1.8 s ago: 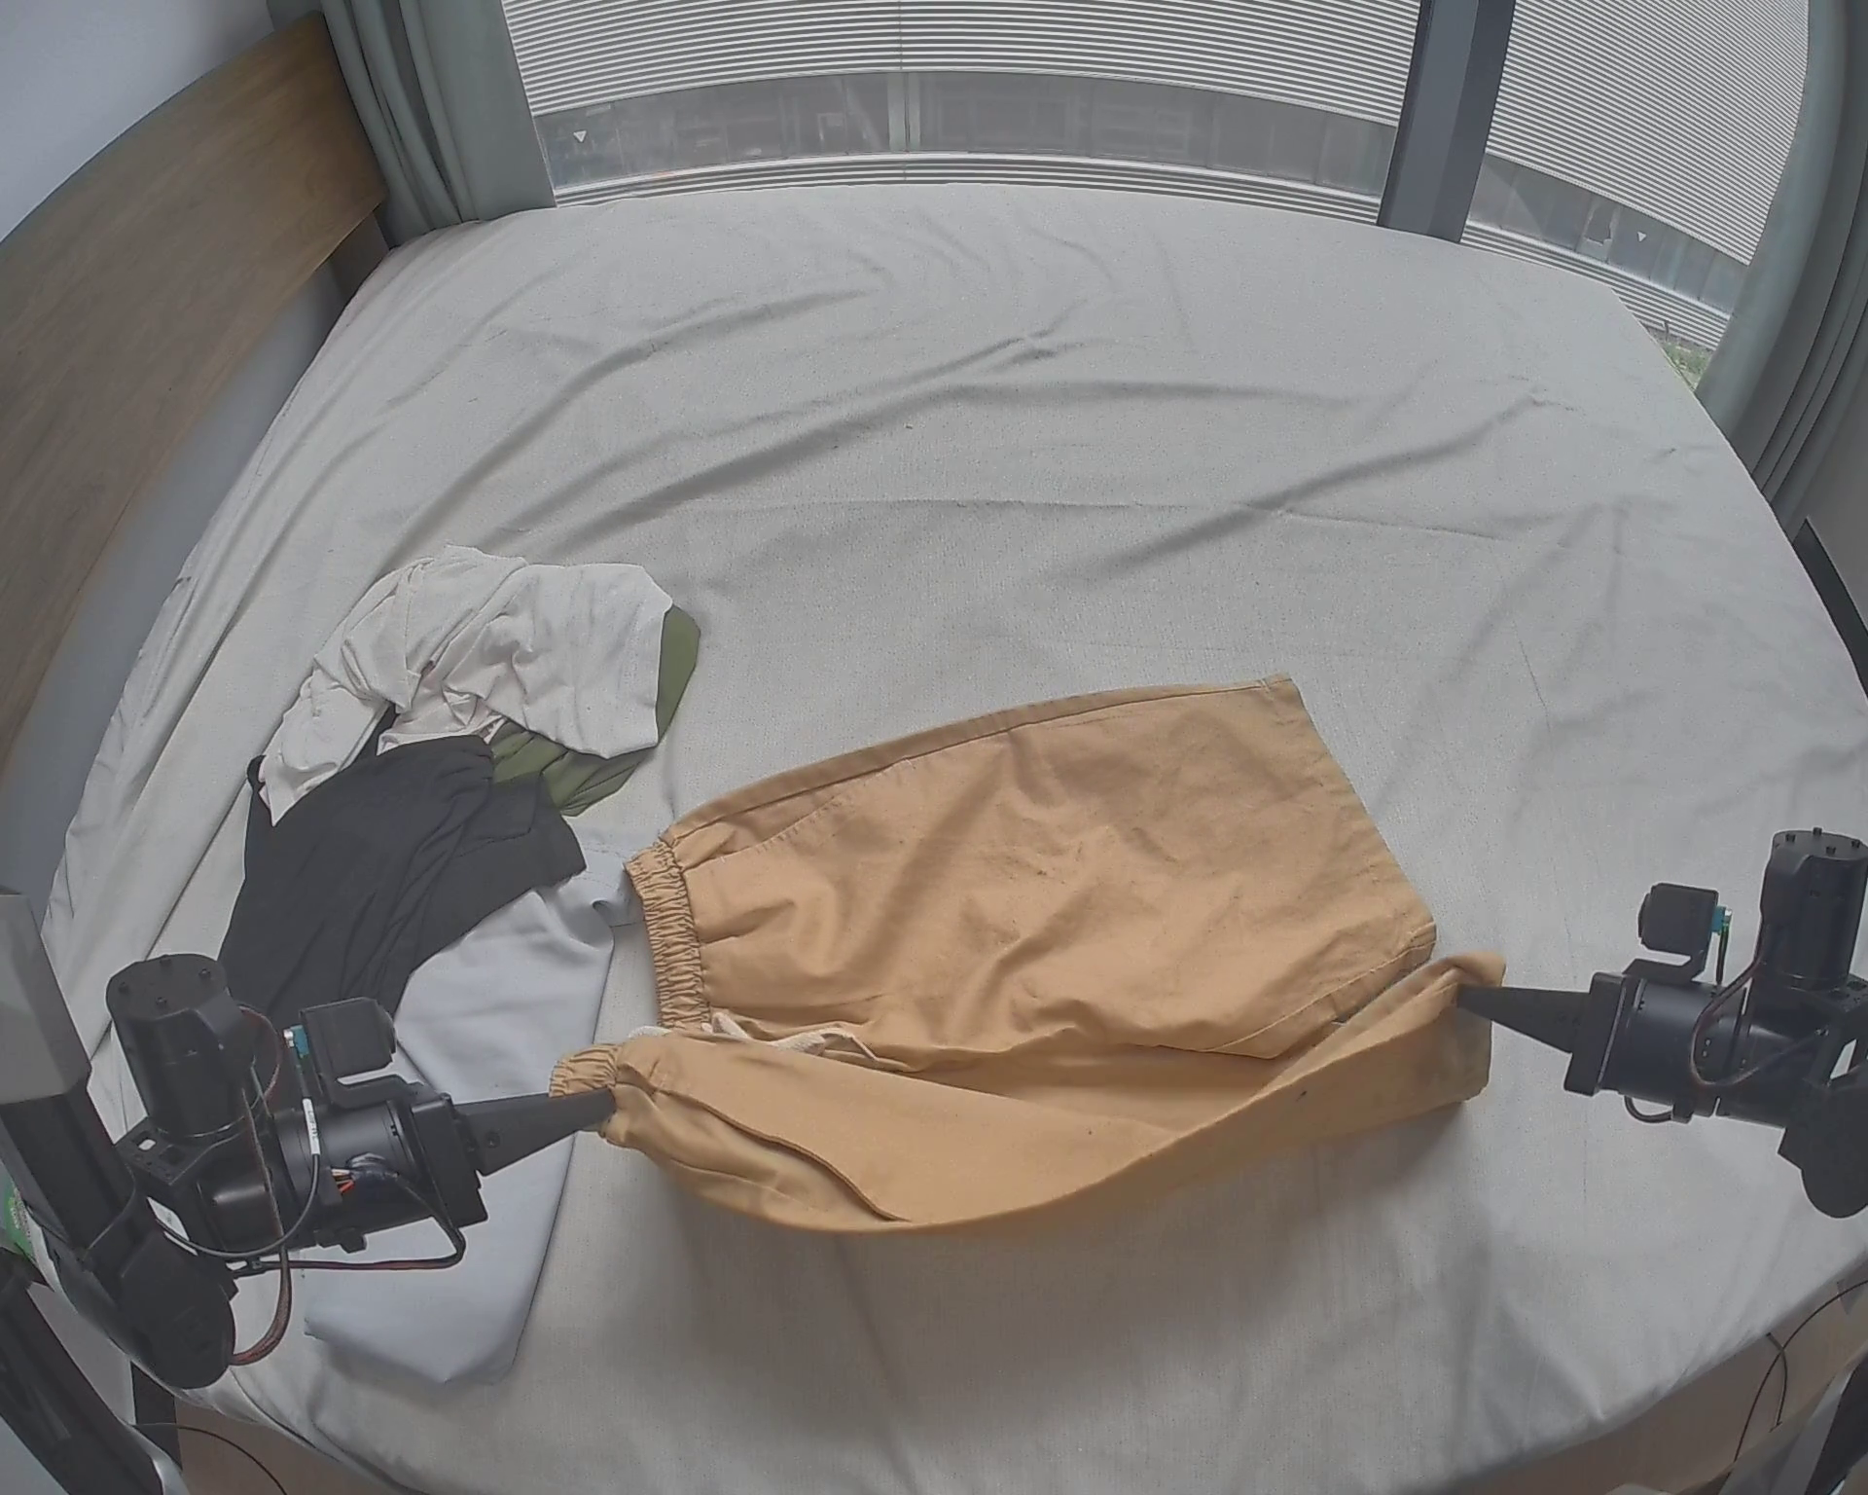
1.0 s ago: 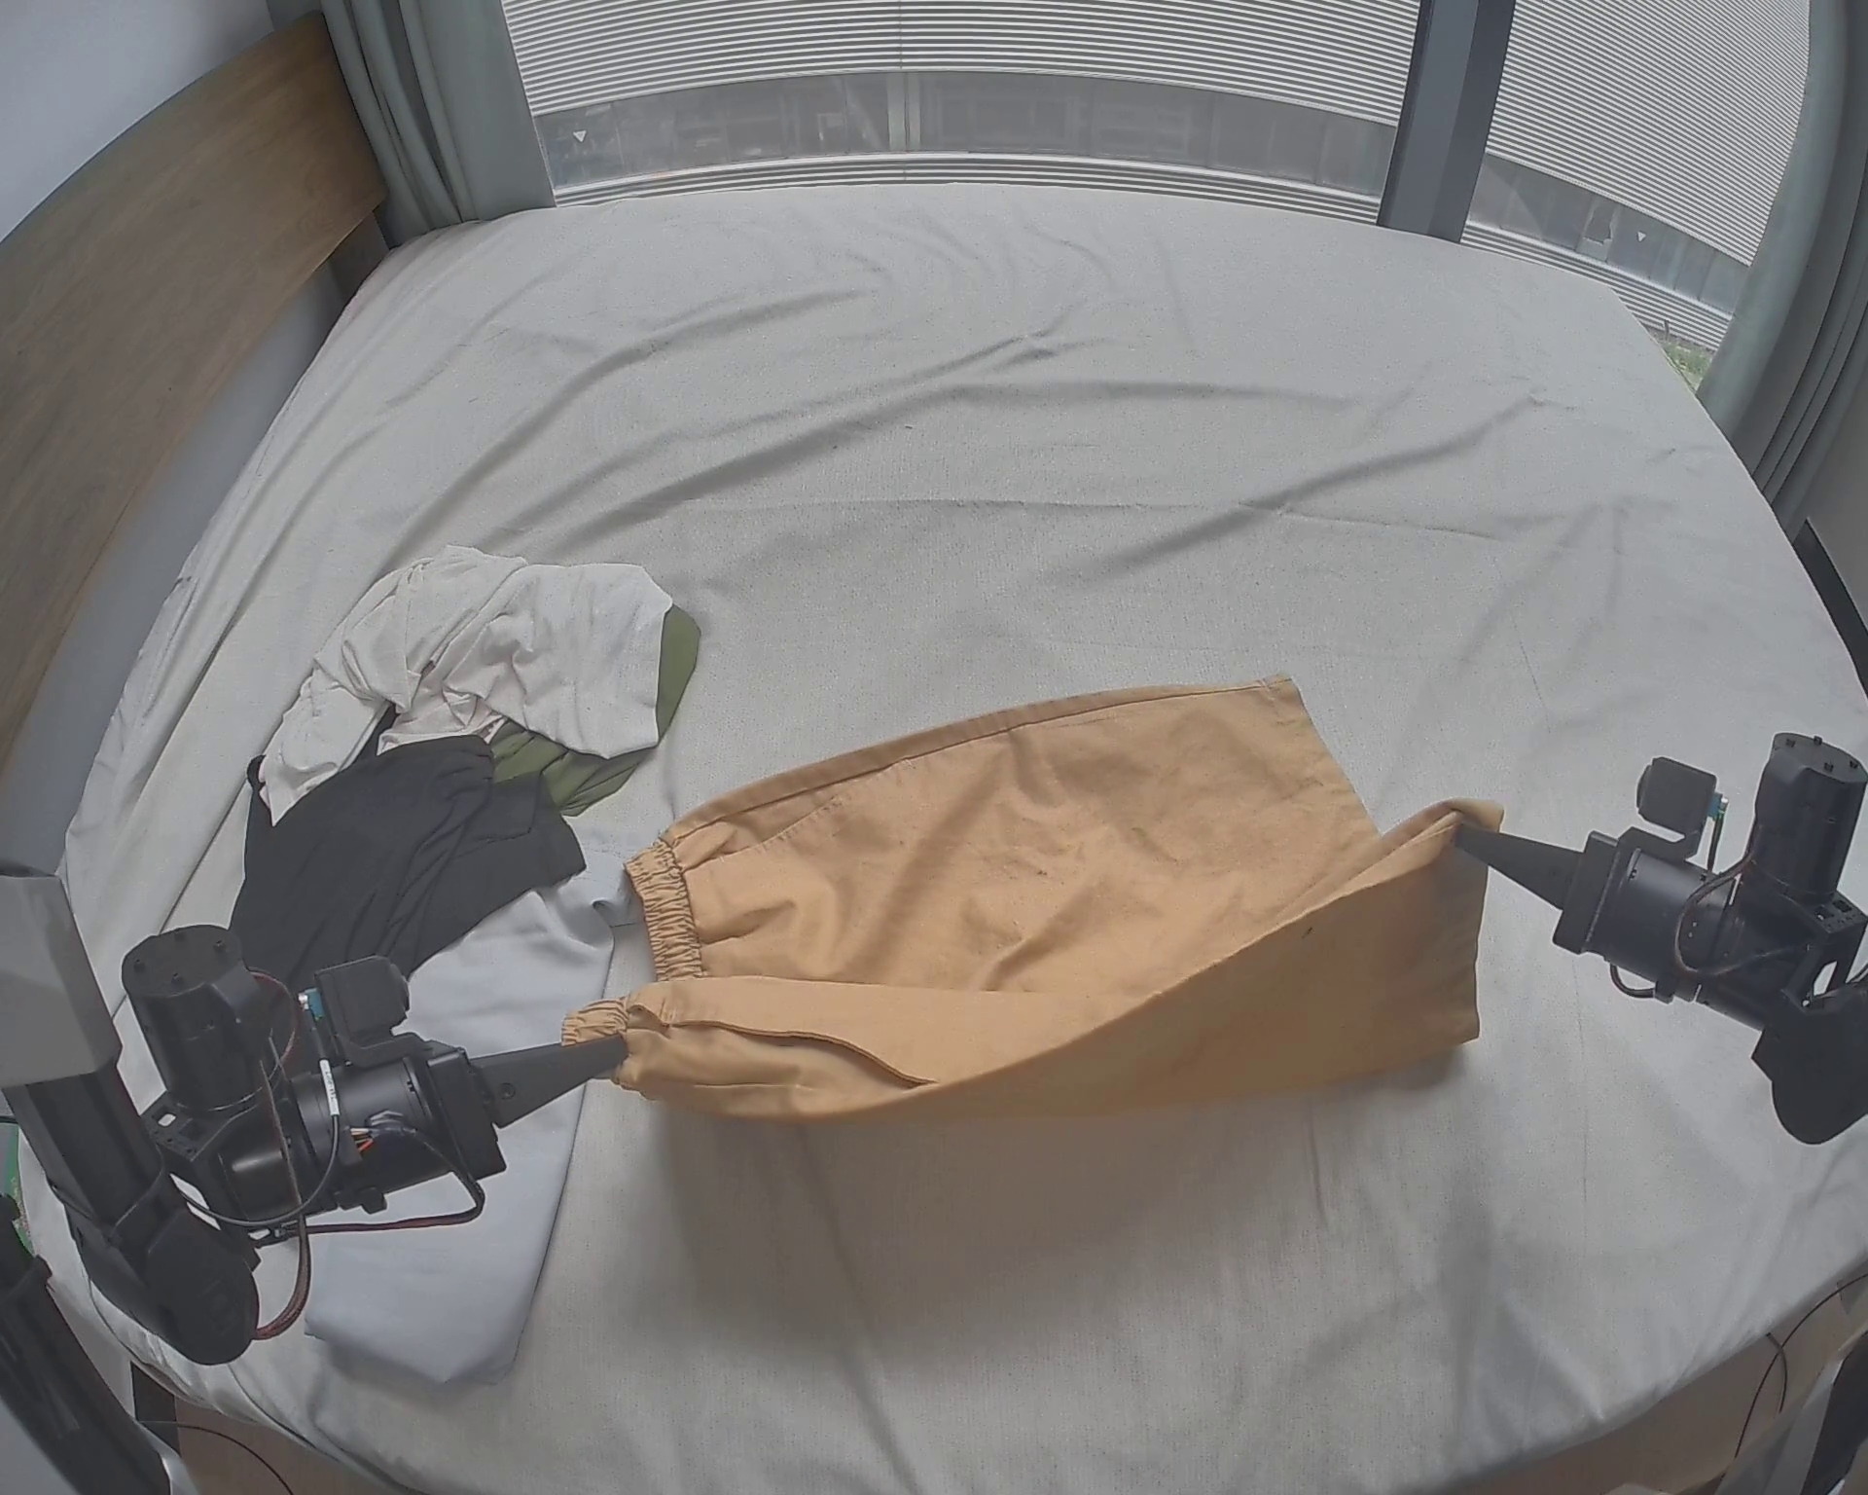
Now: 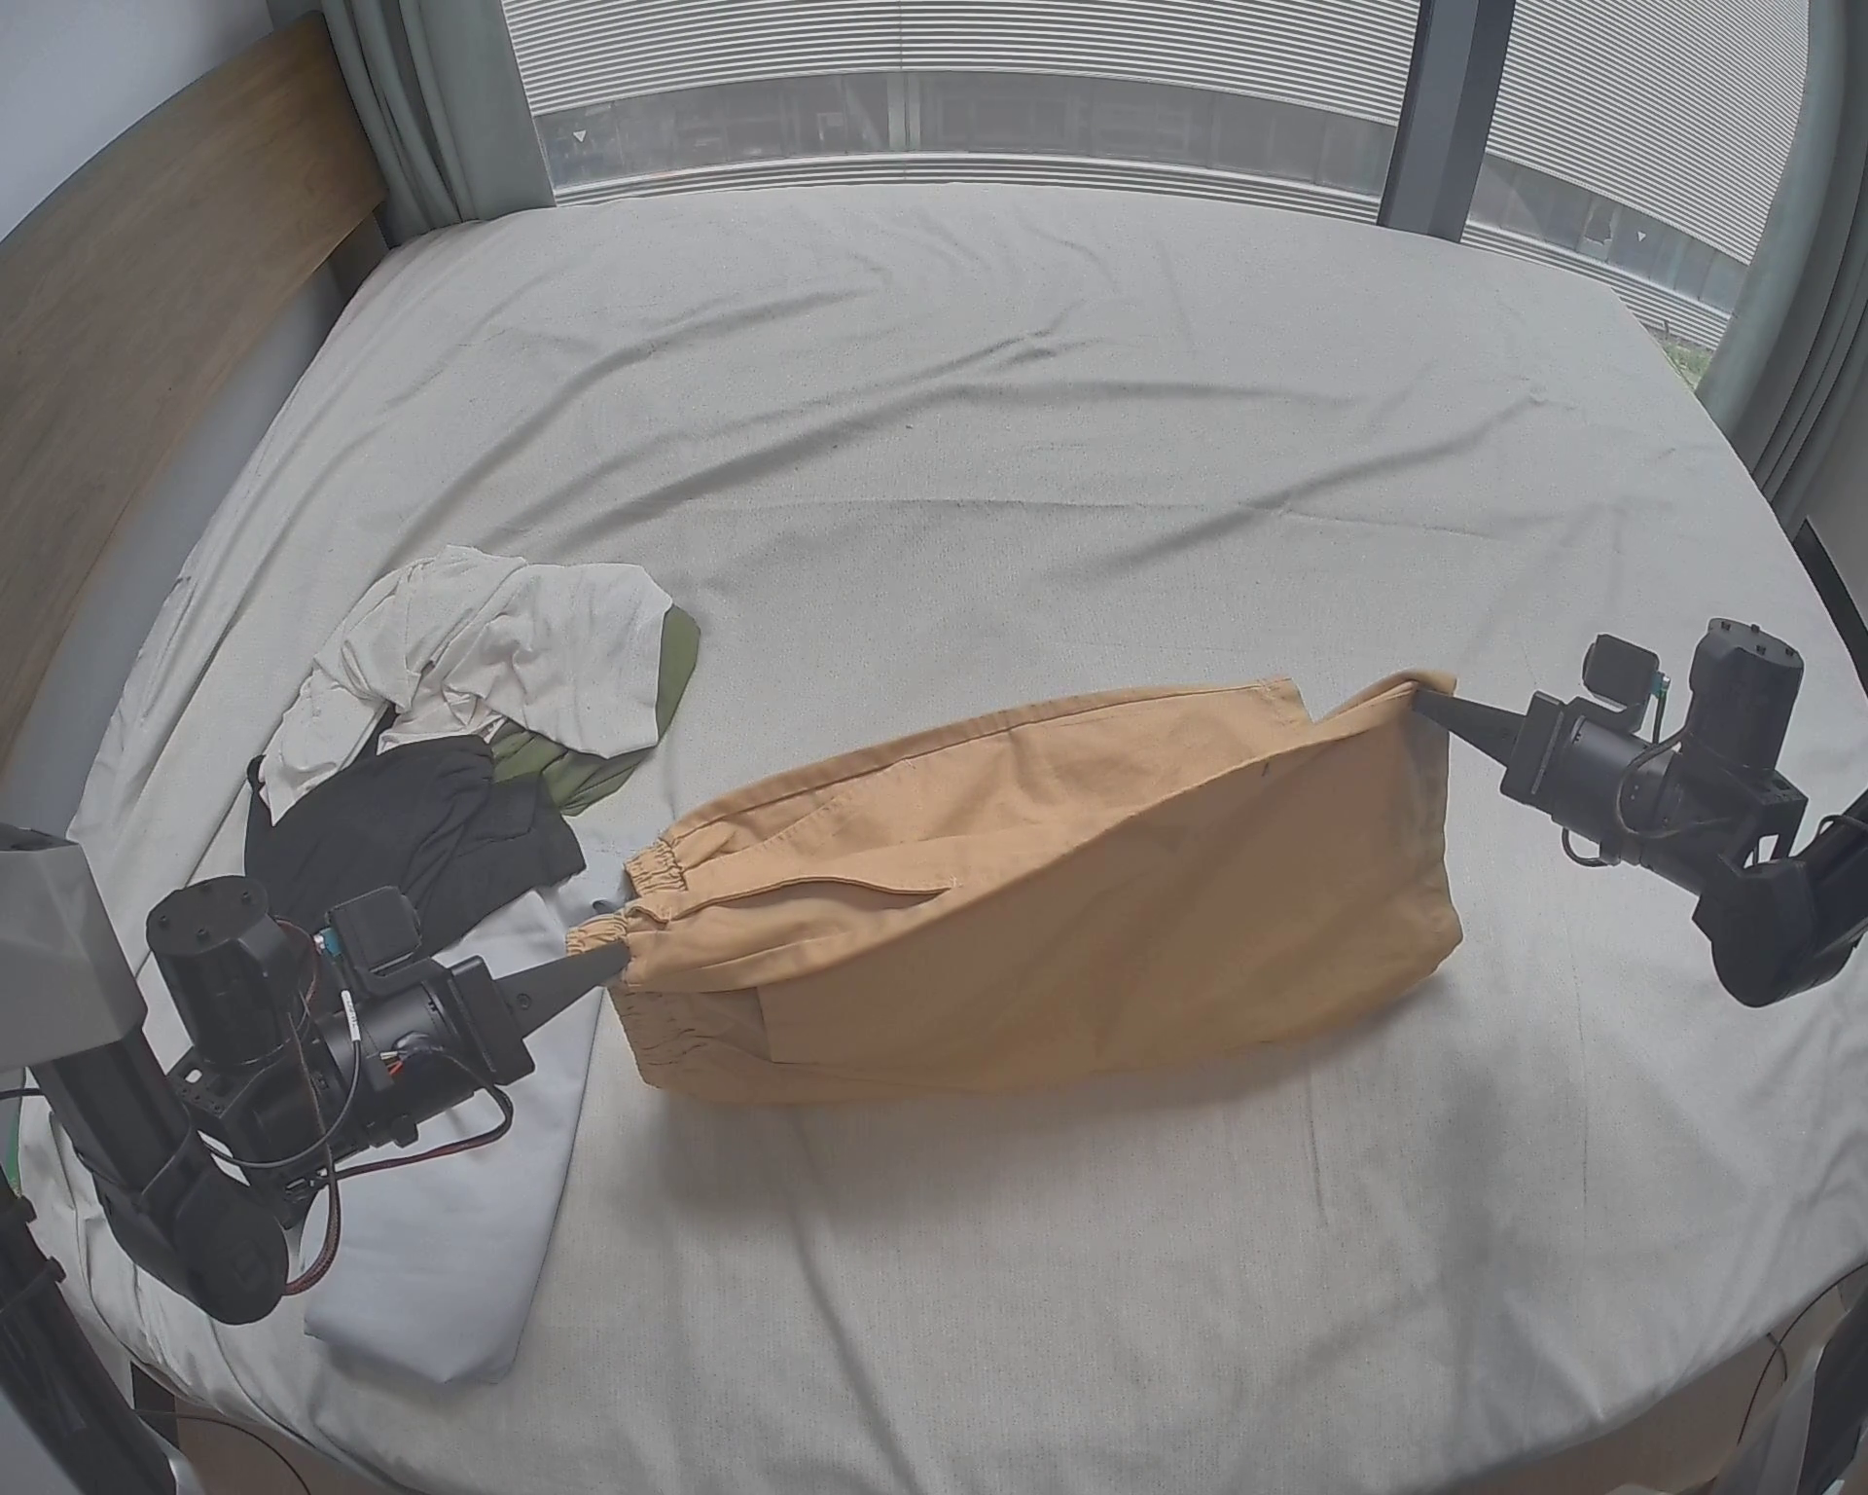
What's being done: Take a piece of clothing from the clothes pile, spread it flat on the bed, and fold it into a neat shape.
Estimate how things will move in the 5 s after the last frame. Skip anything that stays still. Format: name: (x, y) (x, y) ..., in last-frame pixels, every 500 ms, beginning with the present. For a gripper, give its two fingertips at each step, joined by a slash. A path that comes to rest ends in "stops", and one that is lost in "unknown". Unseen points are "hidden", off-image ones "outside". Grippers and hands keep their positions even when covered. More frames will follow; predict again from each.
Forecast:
robot's left gripper: (615, 952)/(620, 950) (614, 914)/(620, 911) (613, 884)/(618, 880) (619, 881)/(625, 877) (577, 886)/(642, 835) (557, 868)/(627, 807) (593, 903)/(664, 851) (623, 946)/(707, 922) stops
robot's right gripper: (1421, 692)/(1424, 693) (1382, 680)/(1385, 682) (1367, 668)/(1370, 669) (1358, 664)/(1361, 666) (1332, 637)/(1371, 653) (1325, 632)/(1391, 659) (1359, 770)/(1427, 800) (1369, 934)/(1439, 955) (1331, 1009)/(1410, 1028) (1304, 996)/(1384, 1017) (1252, 970)/(1333, 1000)

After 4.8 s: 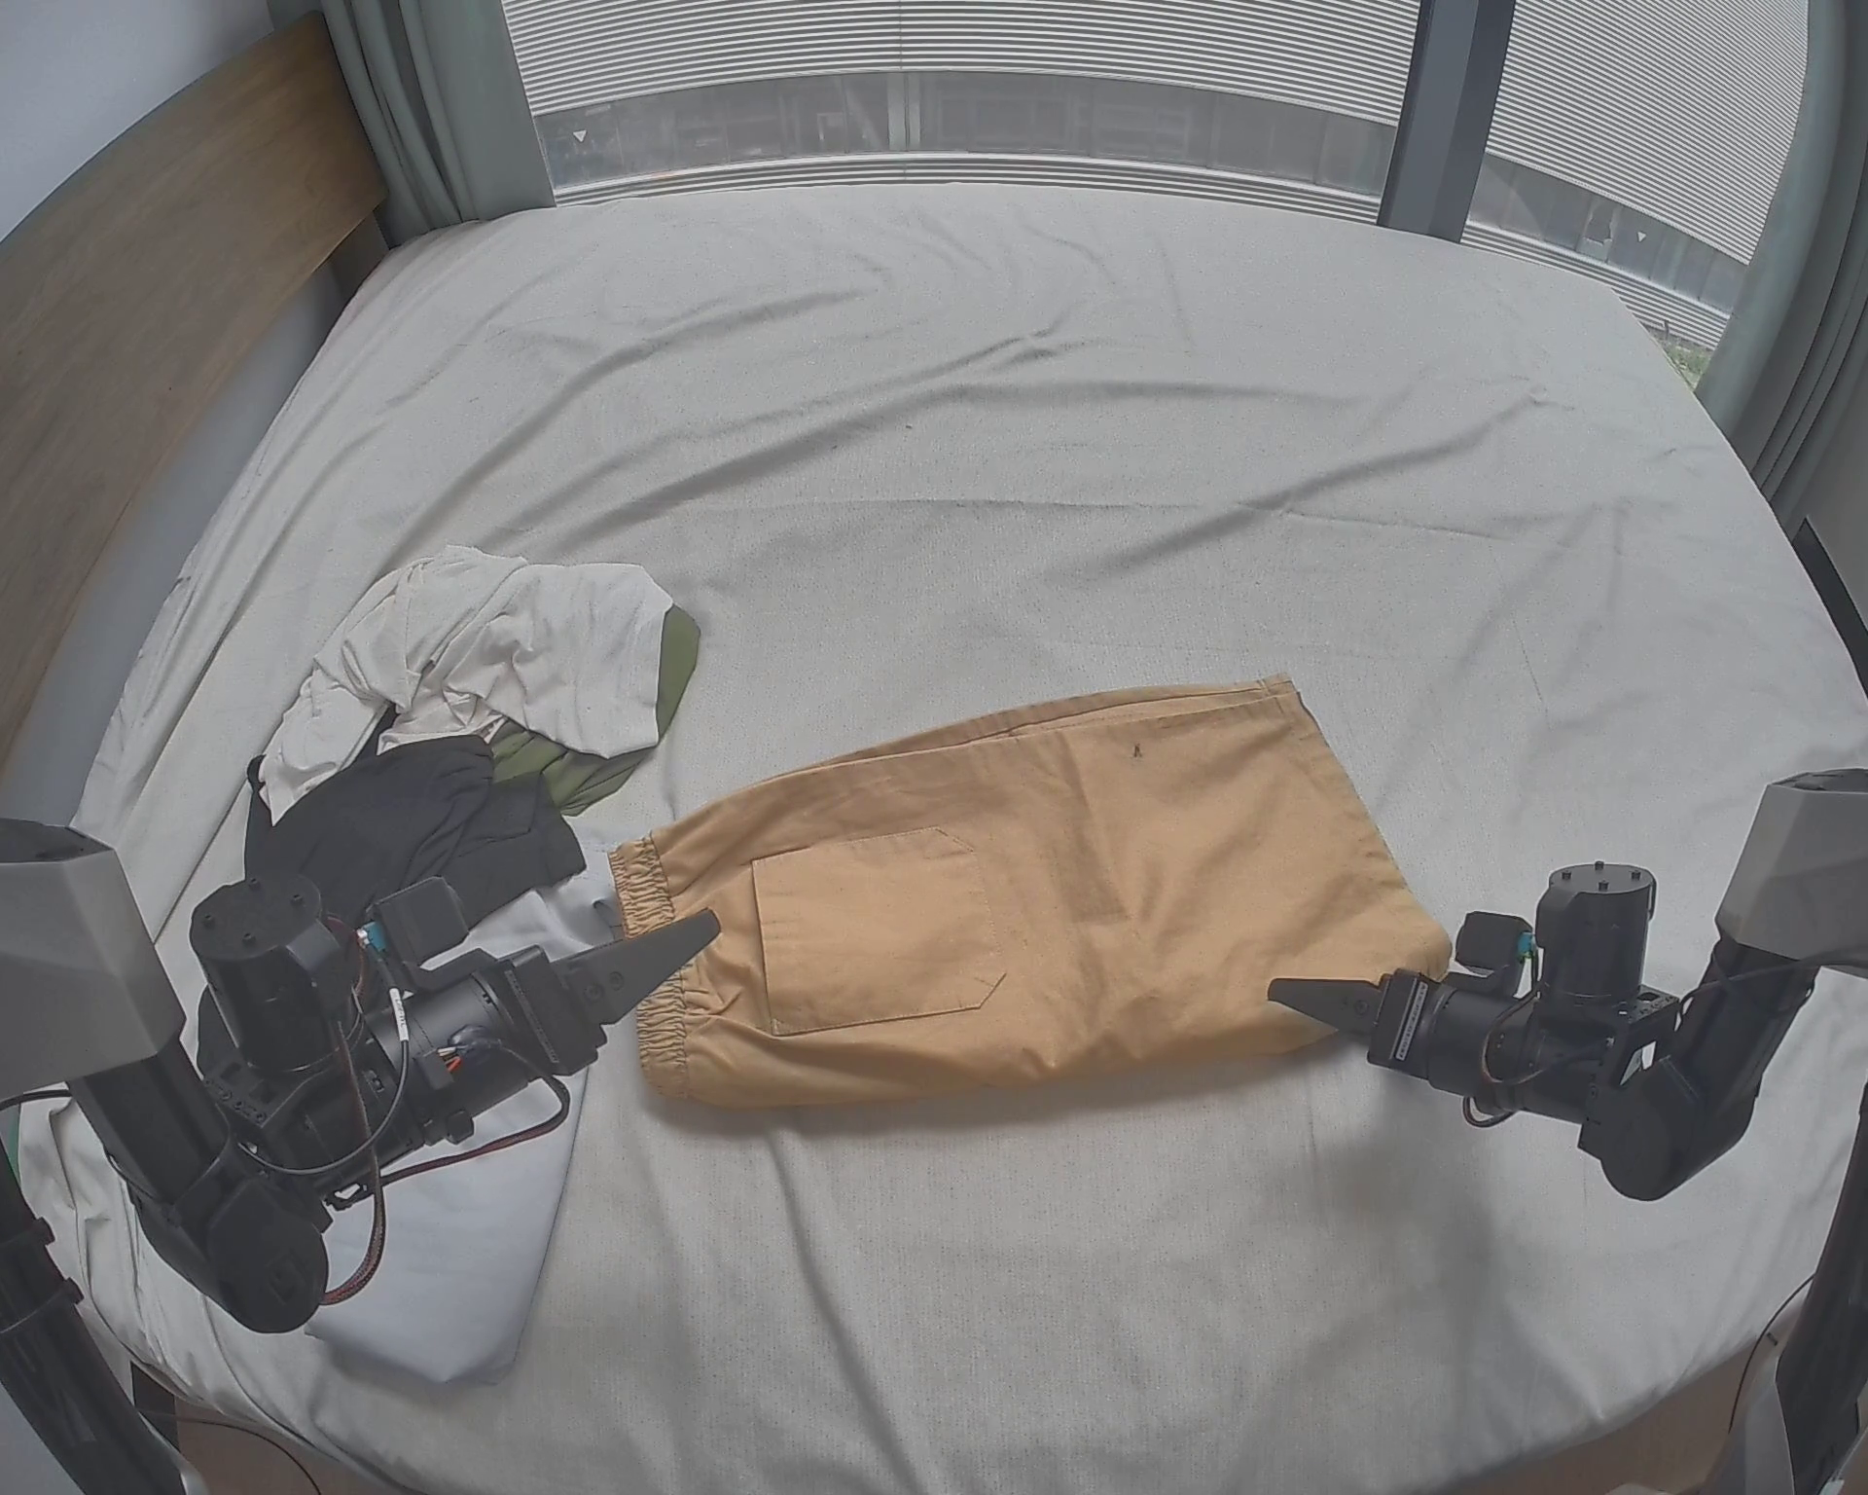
tan shorts: (1033, 902) (1033, 902) (1029, 902) (1027, 902) (1027, 902) (1029, 902) (1032, 902) (1042, 910) (1069, 931) (1124, 981) (1165, 1041)
robot's right gripper: (1272, 980)/(1351, 1011) (1227, 938)/(1307, 971) (1203, 895)/(1284, 929) (1188, 909)/(1269, 943) (1194, 909)/(1269, 941) (1207, 935)/(1278, 965) (1249, 948)/(1254, 950) (1264, 962)/(1269, 963) (1296, 985)/(1301, 986) (1363, 1053)/(1368, 1053) (1402, 1135)/(1408, 1135)

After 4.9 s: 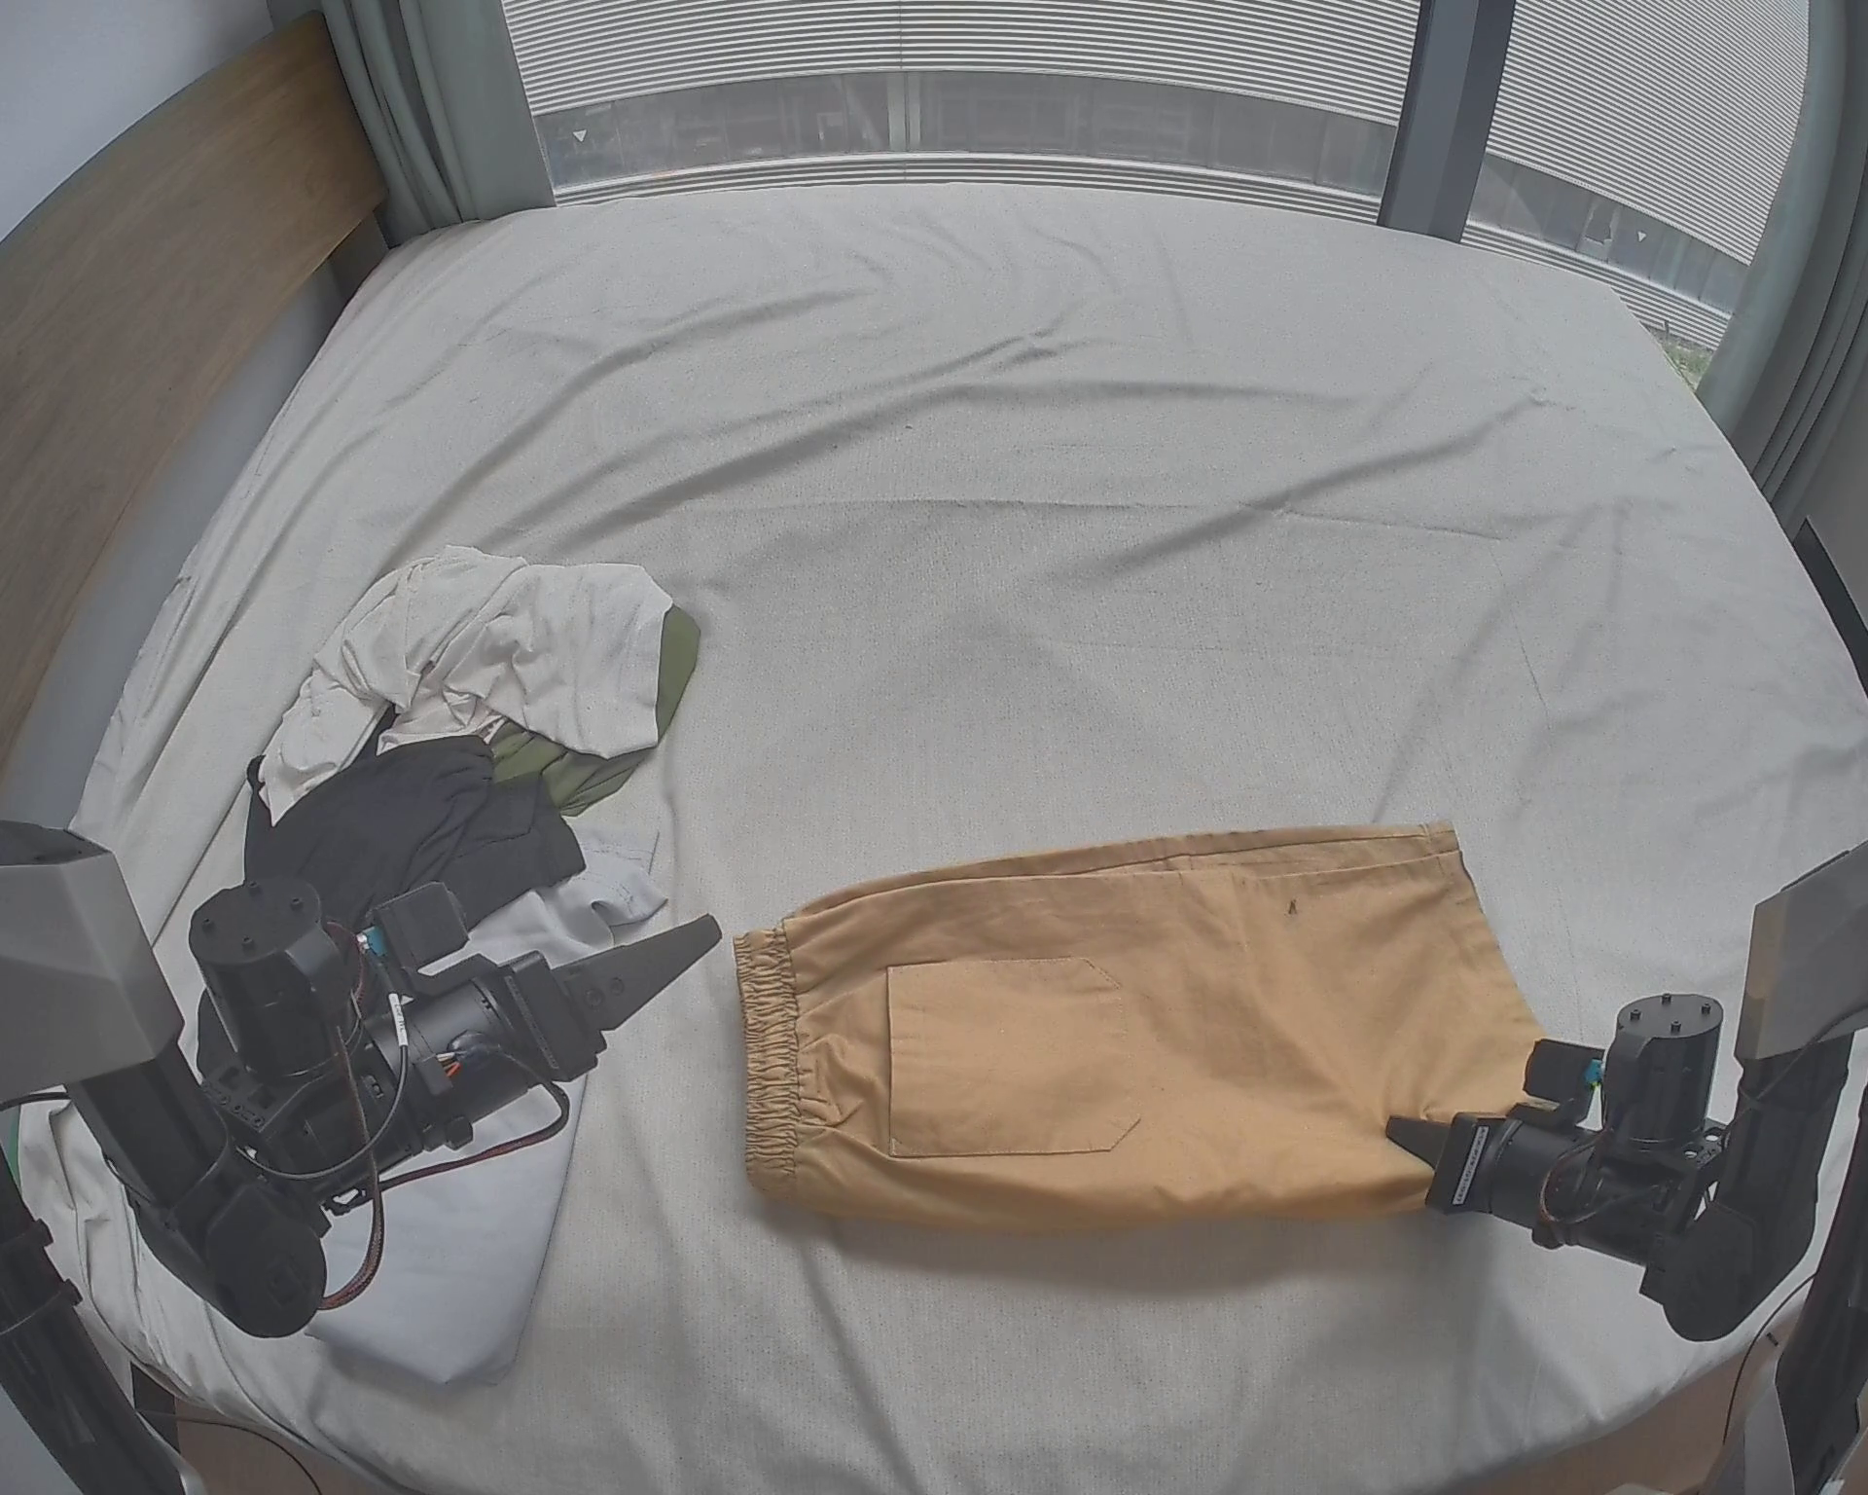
tan shorts: (1162, 1037) (1176, 1057) stops
robot's left gripper: (625, 952)/(710, 929) (625, 952)/(710, 930) (625, 952)/(710, 930) (625, 951)/(710, 929) (625, 952)/(710, 930) (635, 974)/(719, 955) (662, 1028)/(748, 1011) (681, 1049)/(768, 1033) stops
robot's right gripper: (1397, 1126)/(1403, 1126) (1408, 1146)/(1414, 1146) (1410, 1164)/(1416, 1164) (1386, 1166)/(1436, 1166) (1477, 1079)/(1568, 1100) (1605, 912)/(1678, 946) (1518, 737)/(1589, 765) (1479, 789)/(1549, 818) (1446, 853)/(1517, 880) (1442, 878)/(1502, 901) (1476, 886)/(1481, 888)

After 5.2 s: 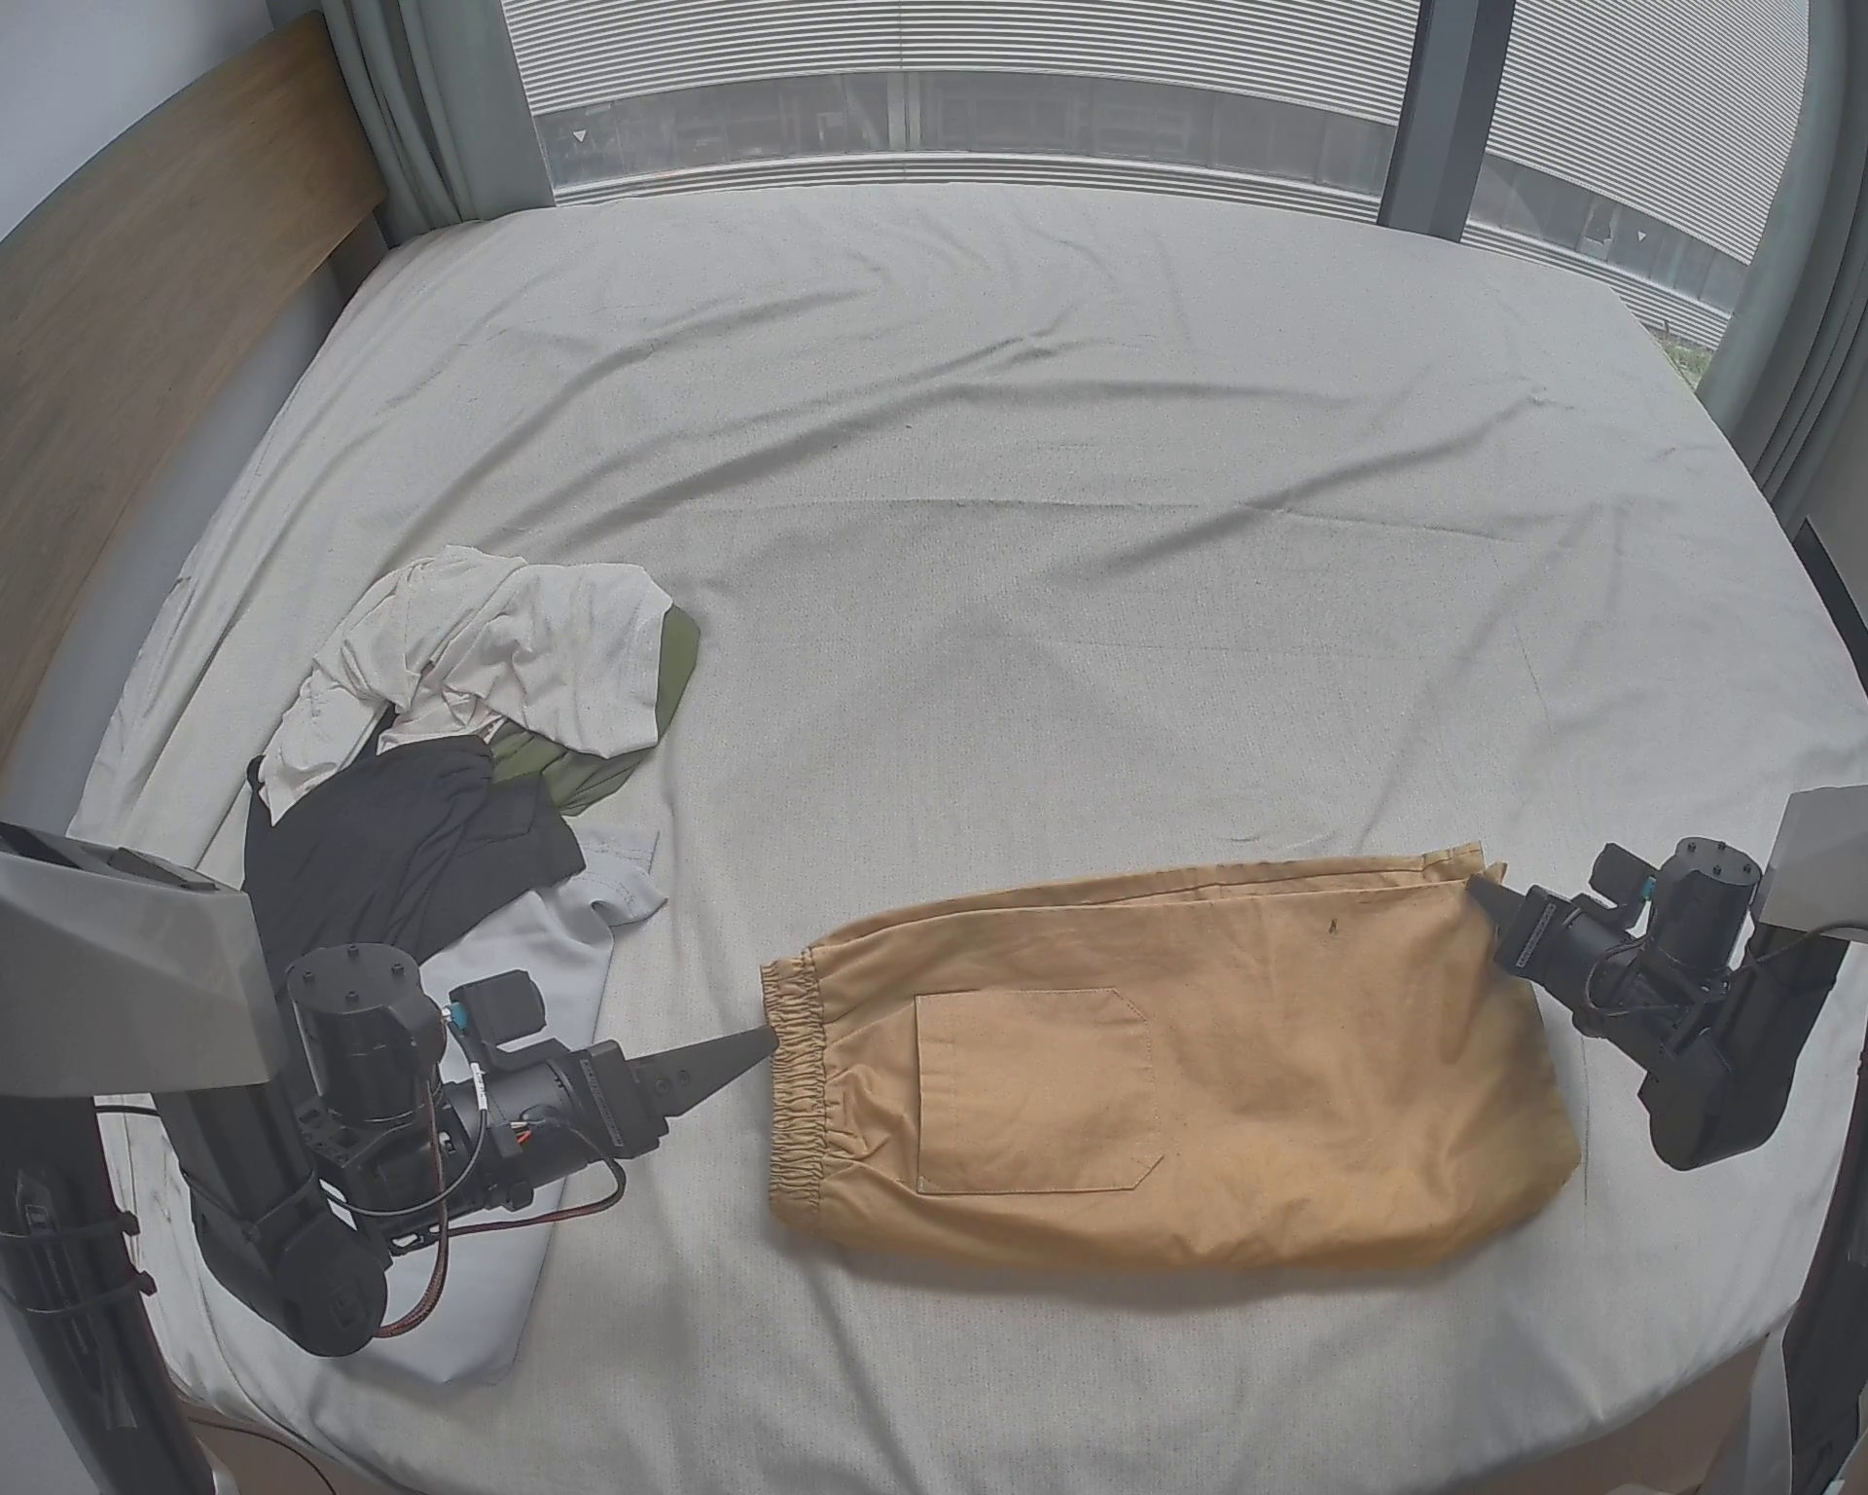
tan shorts: (1182, 1069) (1186, 1060) (1186, 1059) (1185, 1060) (1185, 1060) (1185, 1060) (1185, 1060) (1157, 1072) (1129, 1084) (1065, 1093) (999, 1097)
robot's left gripper: (682, 1053)/(769, 1037) (683, 1057)/(770, 1041) (685, 1063)/(773, 1047) (718, 1095)/(808, 1084) (755, 1122)/(850, 1119) (819, 1107)/(913, 1107) (858, 1101)/(946, 1085) (888, 1102)/(900, 1099) (831, 1117)/(843, 1113) (735, 1106)/(746, 1102) (656, 1101)/(666, 1096)
robot's right gripper: (1478, 873)/(1482, 875) (1477, 827)/(1481, 829) (1465, 833)/(1478, 838) (1488, 782)/(1557, 814) (1508, 754)/(1576, 787) (1528, 723)/(1594, 760) (1530, 717)/(1596, 754) (1530, 720)/(1596, 757) (1523, 739)/(1588, 775) stops

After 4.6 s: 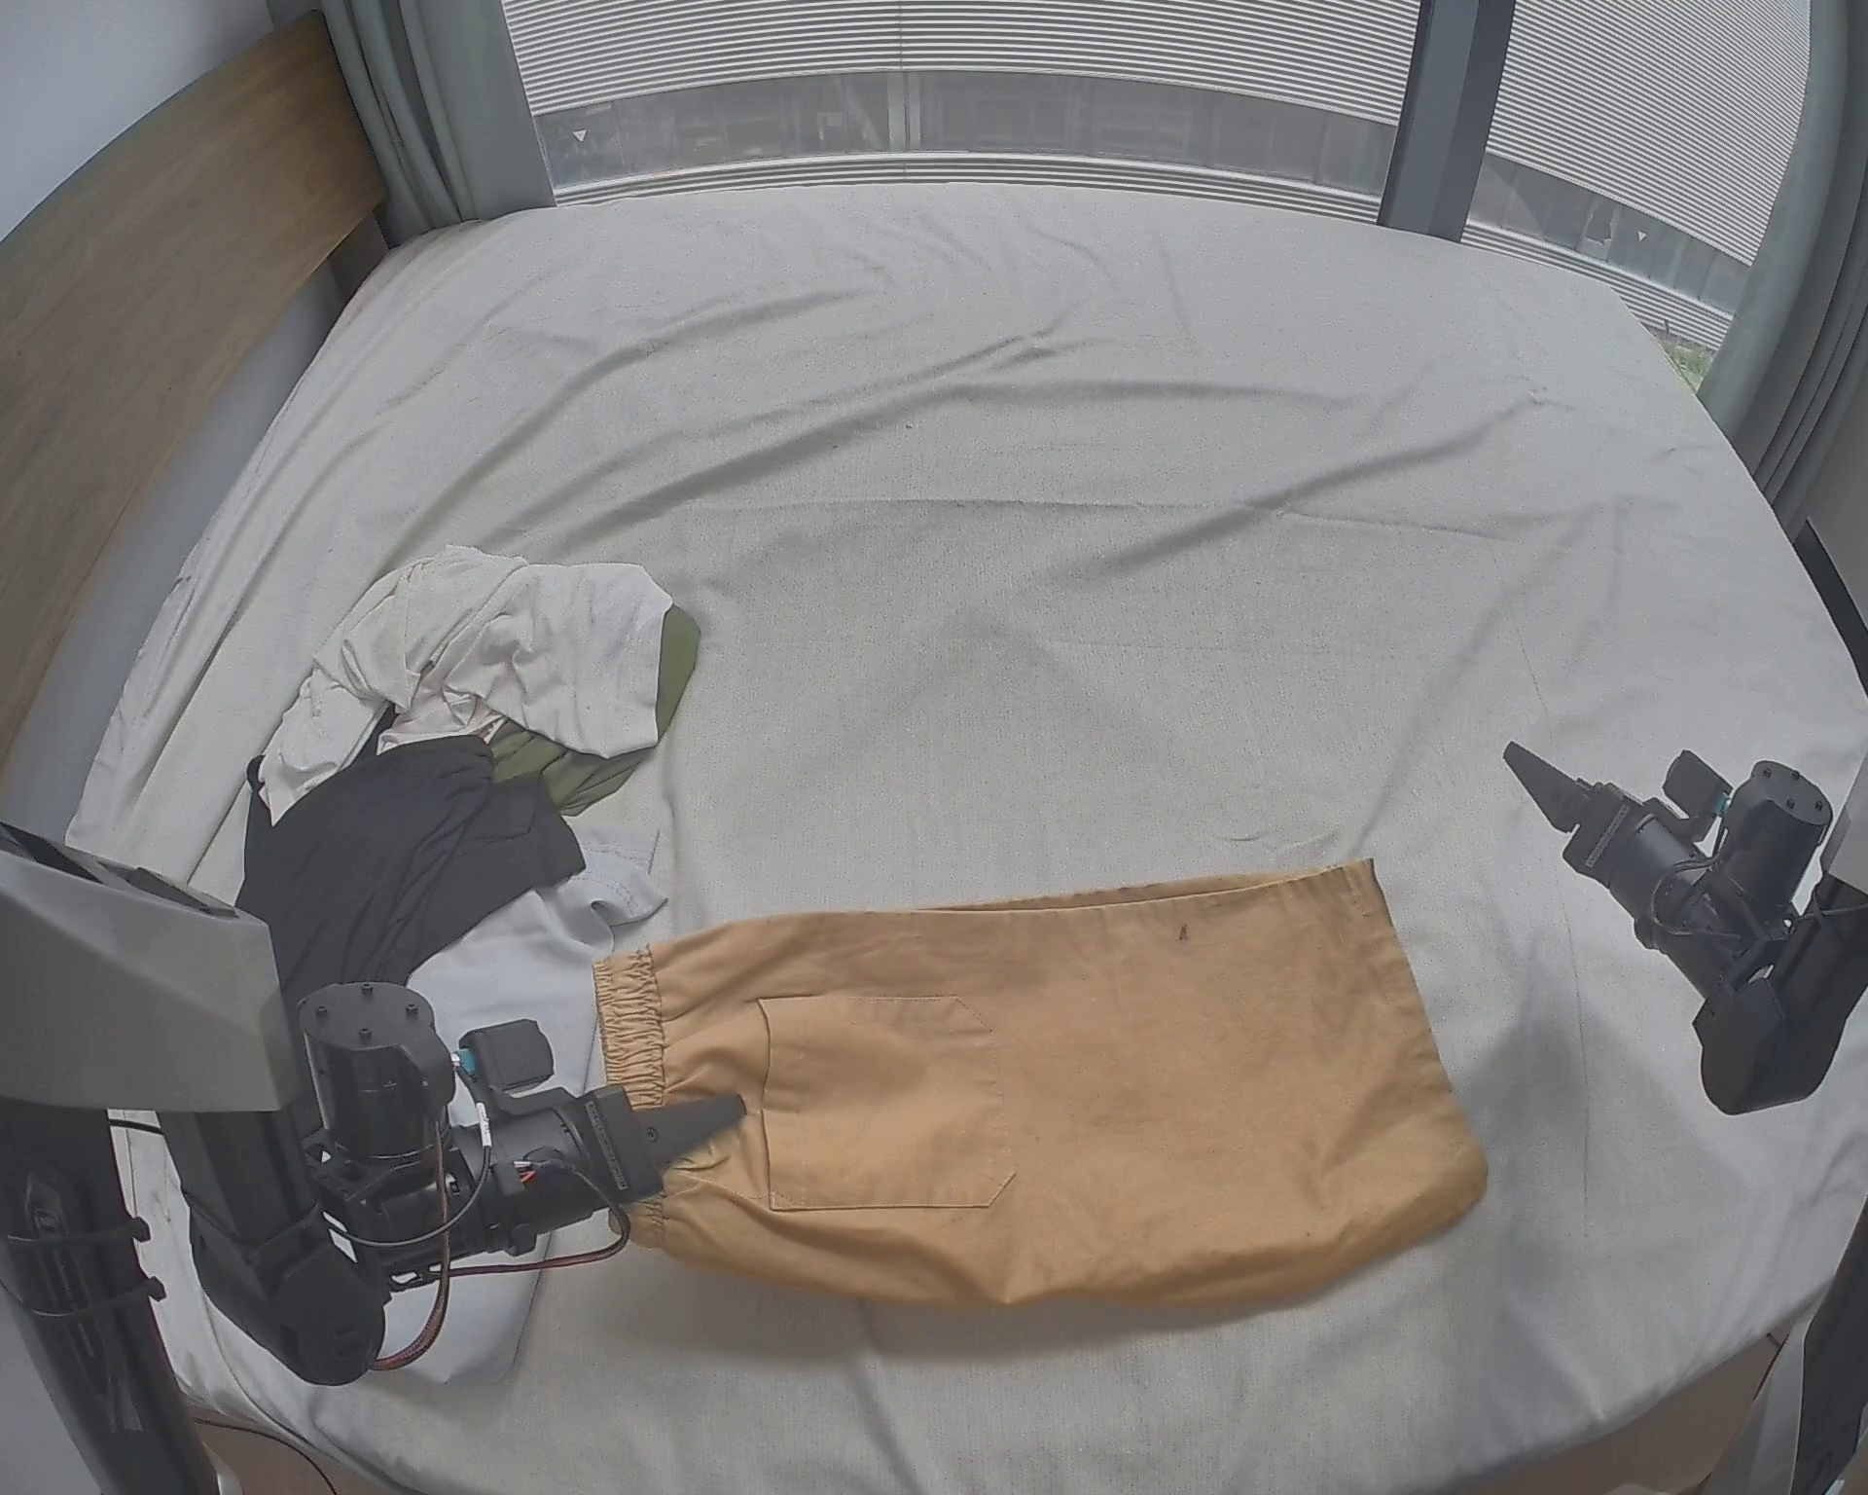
tan shorts: (1051, 1095) (986, 1098) (938, 1103) (975, 1101) (1027, 1094) (1072, 1087) (1093, 1090) (1113, 1093) (1131, 1096) (1141, 1101) (1150, 1107)
robot's left gripper: (720, 1106)/(731, 1102) (638, 1102)/(647, 1098) (585, 1105)/(593, 1102) (717, 1073)/(726, 1073) (876, 1050)/(885, 1051) (1006, 1029)/(1017, 1031) (1114, 1046)/(1127, 1048) (1176, 1057)/(1188, 1058) (1216, 1069)/(1228, 1071) (1208, 1073)/(1233, 1075) (1182, 1067)/(1274, 1076)

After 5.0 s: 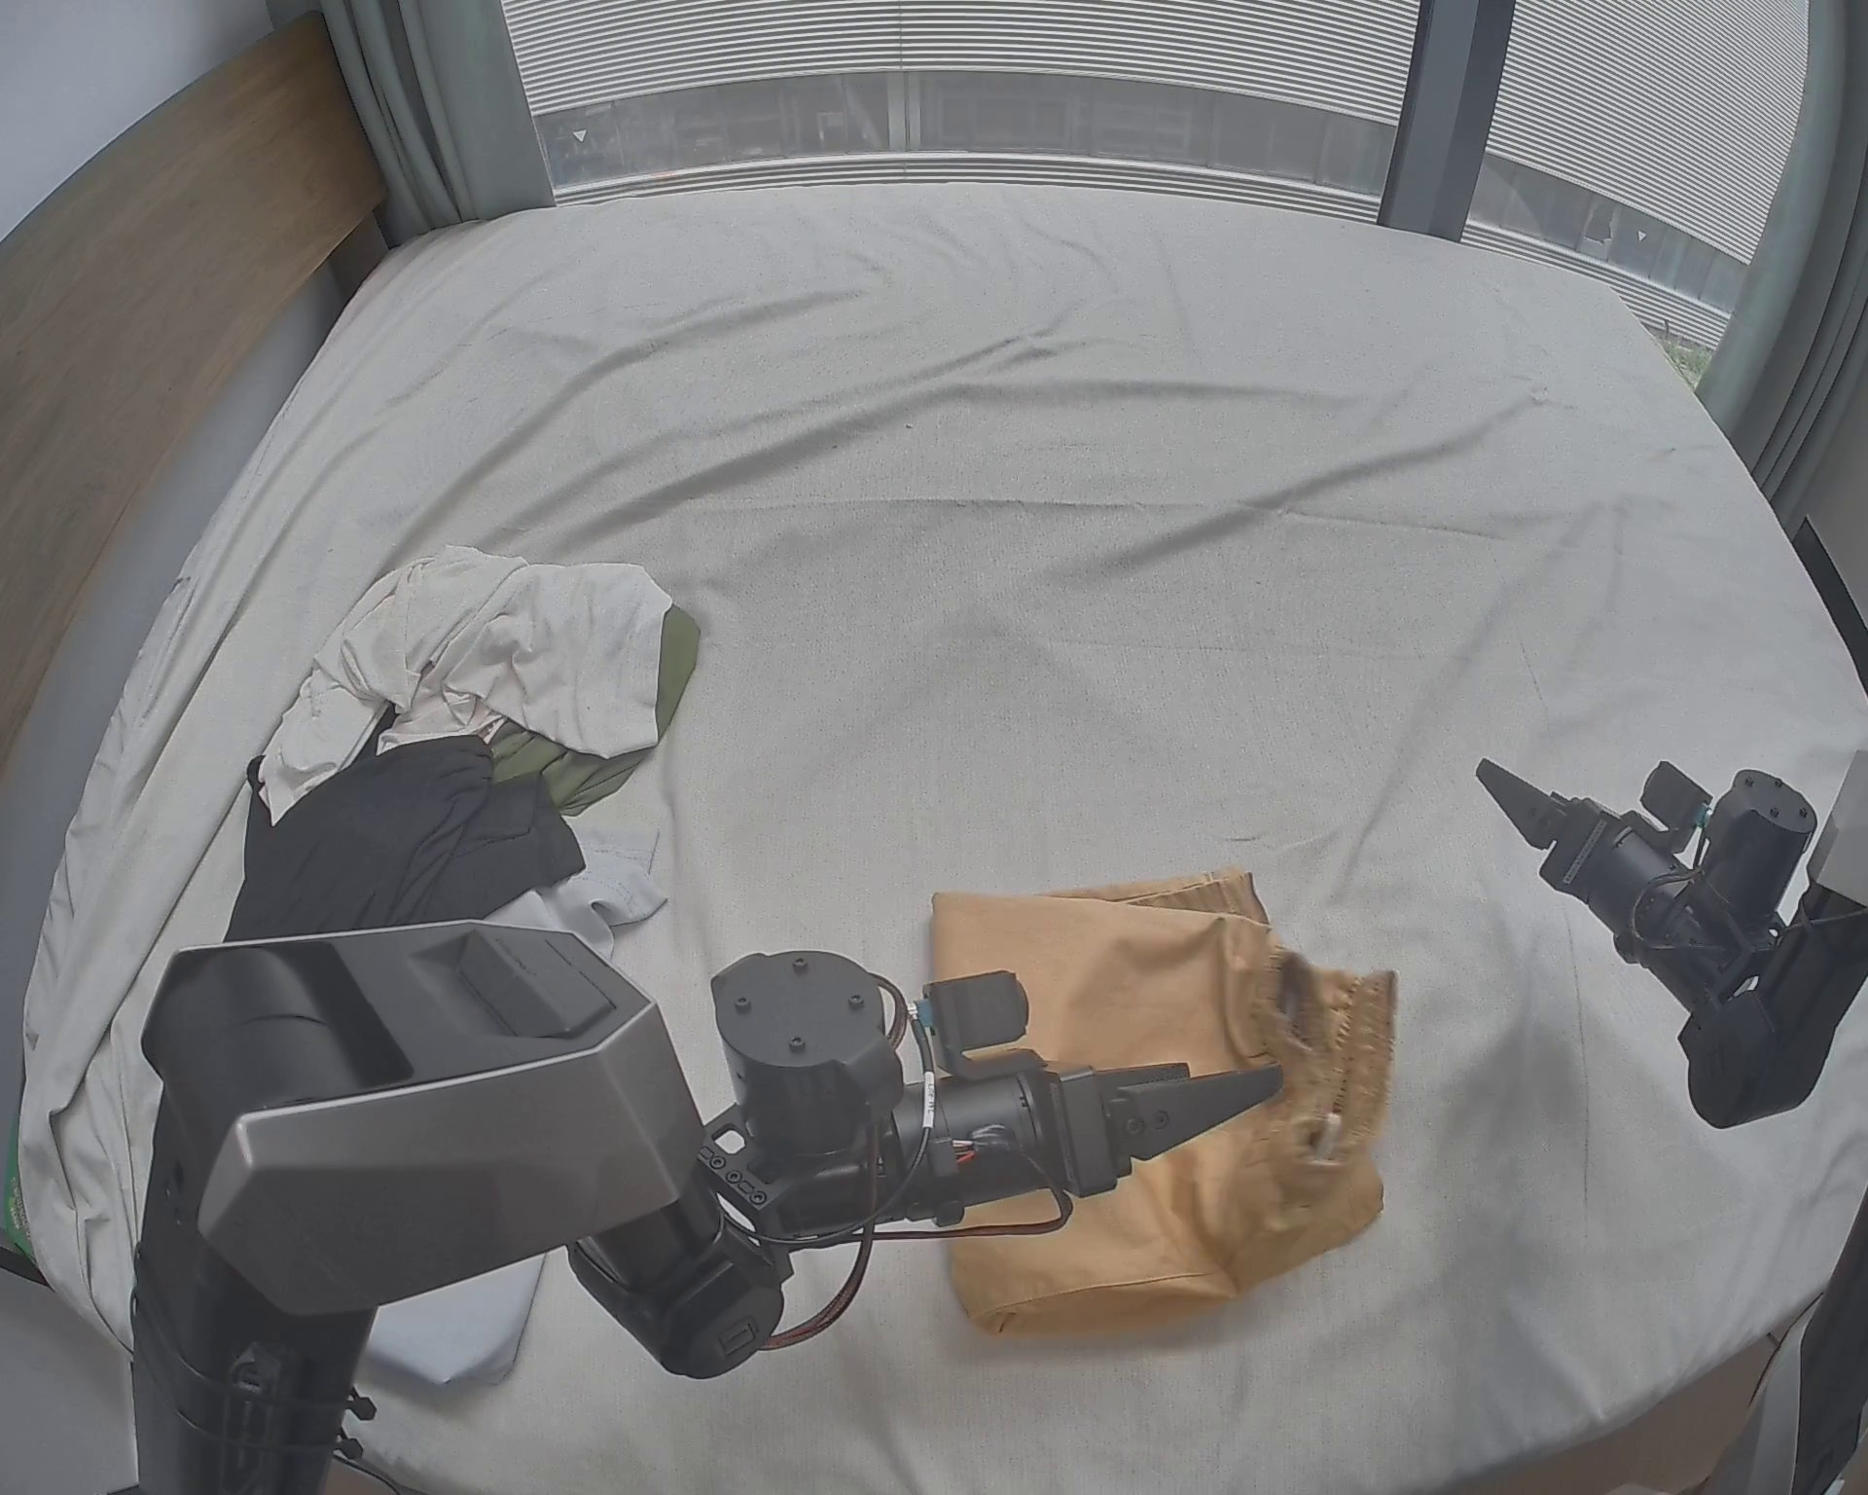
robot's left gripper: (1182, 1067)/(1274, 1076) (1152, 1049)/(1244, 1054) (1009, 972)/(1095, 963) (759, 921)/(810, 912) (627, 893)/(695, 939) (602, 952)/(689, 1043) (609, 1006)/(698, 1107) stops
robot's right gripper: (1488, 762)/(1556, 794) (1484, 768)/(1552, 800) (1477, 777)/(1546, 808) (1455, 806)/(1525, 834) (1421, 868)/(1495, 887) (1374, 985)/(1453, 992) (1329, 1123)/(1414, 1113) (1283, 1186)/(1364, 1177) (1237, 1167)/(1307, 1181) (1228, 1165)/(1295, 1182) (1256, 1174)/(1270, 1177)

